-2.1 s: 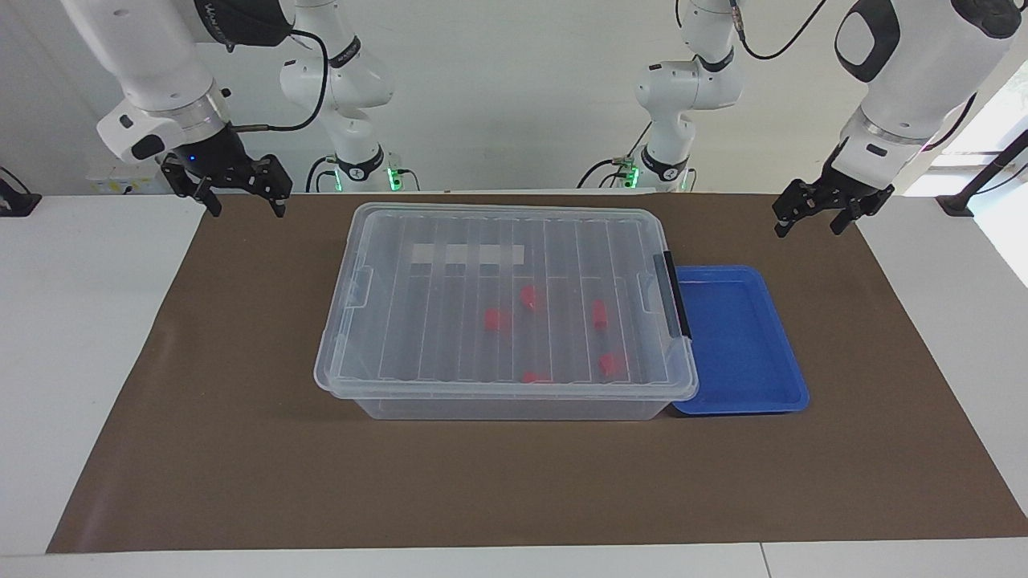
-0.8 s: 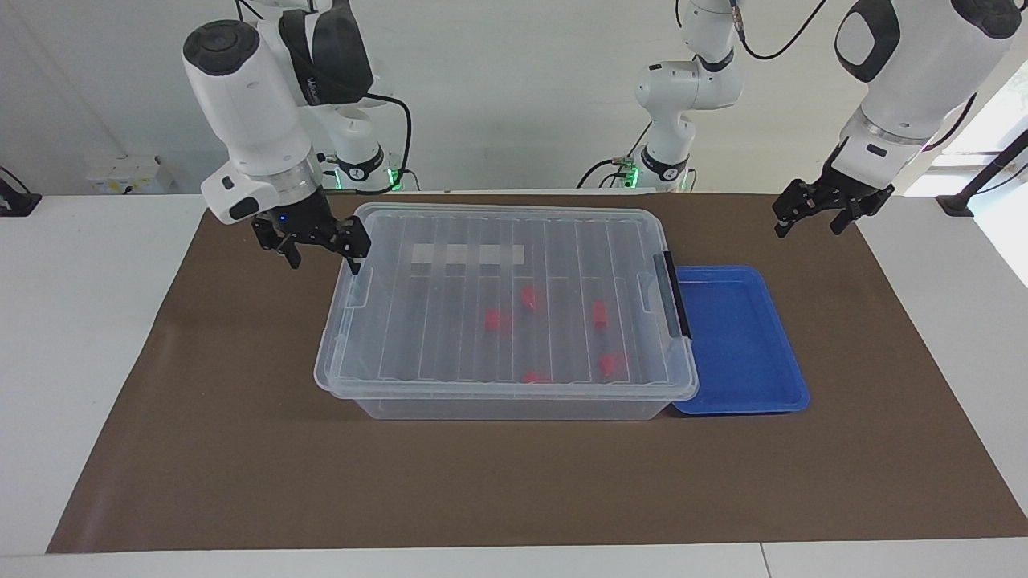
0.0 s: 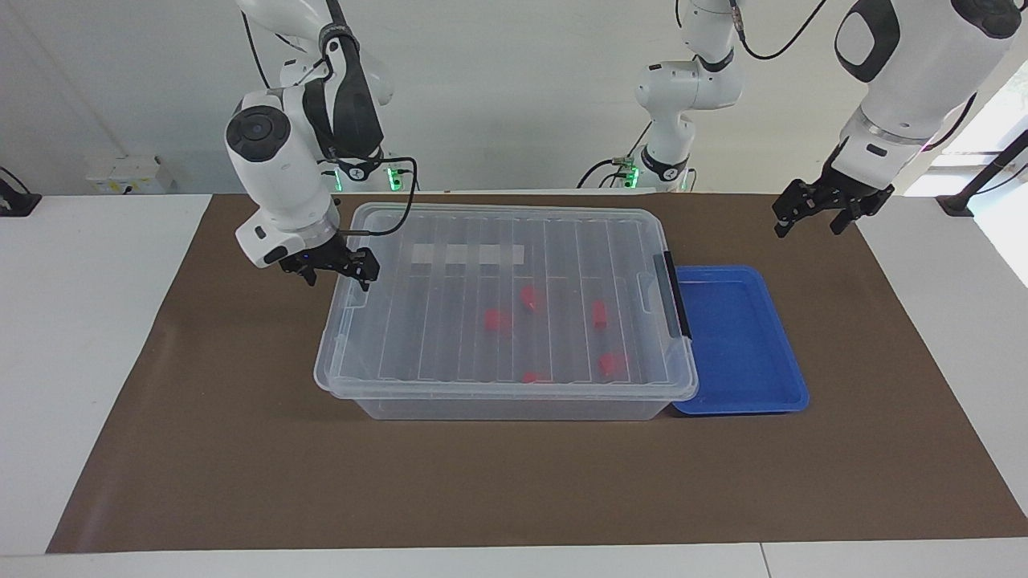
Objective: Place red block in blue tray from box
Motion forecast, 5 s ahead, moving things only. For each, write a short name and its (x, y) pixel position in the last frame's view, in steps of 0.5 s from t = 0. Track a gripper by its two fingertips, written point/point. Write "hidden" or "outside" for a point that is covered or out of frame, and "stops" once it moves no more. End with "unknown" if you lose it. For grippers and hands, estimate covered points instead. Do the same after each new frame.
clear plastic lid: (508, 295) (501, 295) (480, 294) (450, 293) (421, 292) (401, 292) (392, 291) (384, 291) stops
robot's left gripper: (786, 231)/(838, 227) (786, 231)/(838, 227) (786, 231)/(838, 227) (786, 231)/(838, 227) (786, 231)/(838, 227) (785, 231)/(837, 227) (779, 229)/(831, 226) (708, 242)/(761, 243) (632, 262)/(681, 263) (598, 290)/(643, 290) (586, 304)/(628, 303)
robot's right gripper: (315, 281)/(364, 286) (302, 278)/(351, 281) (272, 282)/(322, 283) (240, 286)/(291, 283) (213, 284)/(264, 280) (200, 283)/(251, 278) (191, 283)/(243, 277) (183, 283)/(235, 277) (177, 281)/(231, 275) (169, 265)/(226, 259) (175, 241)/(235, 235)

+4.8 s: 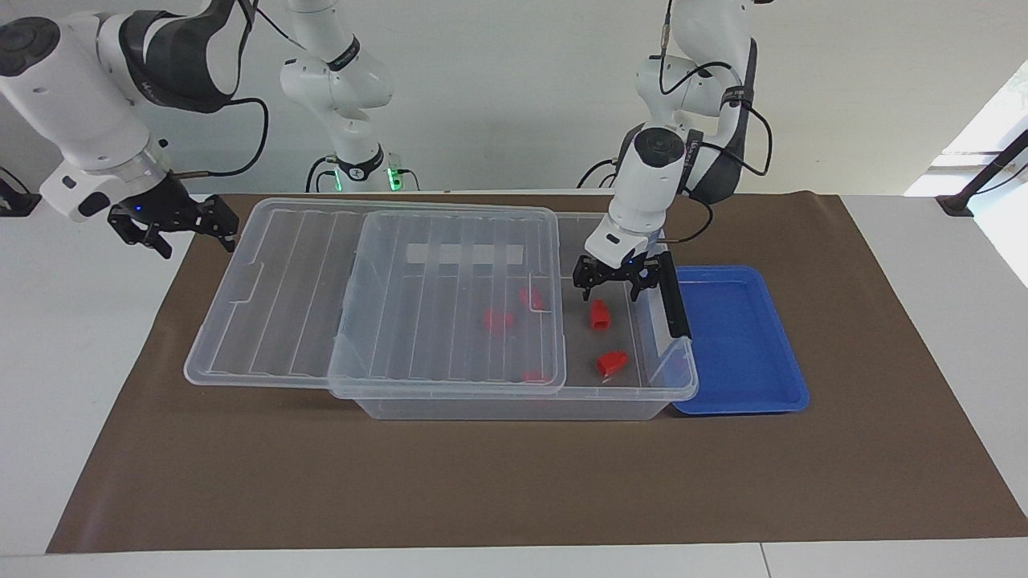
red block: (599, 316) (599, 316) (599, 316) (600, 312) (616, 298) (643, 276) (695, 271) (739, 283) (739, 316) (726, 340) (723, 340)
robot's left gripper: (586, 302)/(630, 301) (585, 308)/(627, 307) (583, 317)/(621, 316) (590, 318)/(605, 317) (611, 300)/(626, 298) (630, 269)/(646, 267) (675, 265)/(692, 262) (739, 279)/(755, 277) (729, 325)/(744, 322) (720, 342)/(734, 339) (715, 339)/(745, 334)
robot's right gripper: (171, 244)/(231, 239) (183, 234)/(242, 230) (188, 227)/(247, 224) (187, 227)/(246, 224) (185, 226)/(244, 224) (183, 226)/(242, 223) (158, 228)/(217, 227) (141, 238)/(189, 235) (168, 254)/(169, 253) (195, 268)/(196, 268) (226, 273)/(227, 273)

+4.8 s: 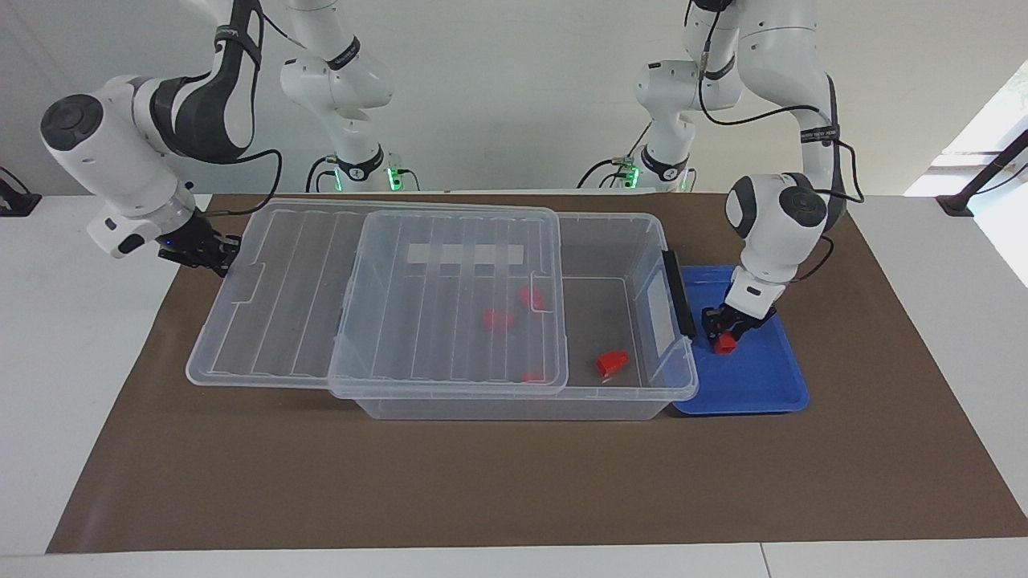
clear plastic lid: (385, 291) (406, 292) (439, 294) (463, 294) (480, 294) (487, 294) (499, 295) stops
robot's left gripper: (717, 342)/(736, 339) (727, 315)/(771, 309) (758, 275)/(806, 268) (772, 251)/(821, 243) (770, 245)/(820, 237) stops
robot's right gripper: (224, 272)/(225, 272) (245, 275)/(246, 275) (272, 279)/(273, 279) (296, 283)/(296, 283) (317, 283)/(317, 283) (319, 282)/(319, 282) (334, 283)/(334, 284) (329, 280)/(334, 280) (283, 251)/(297, 251) (213, 209)/(270, 213) (206, 211)/(263, 216)

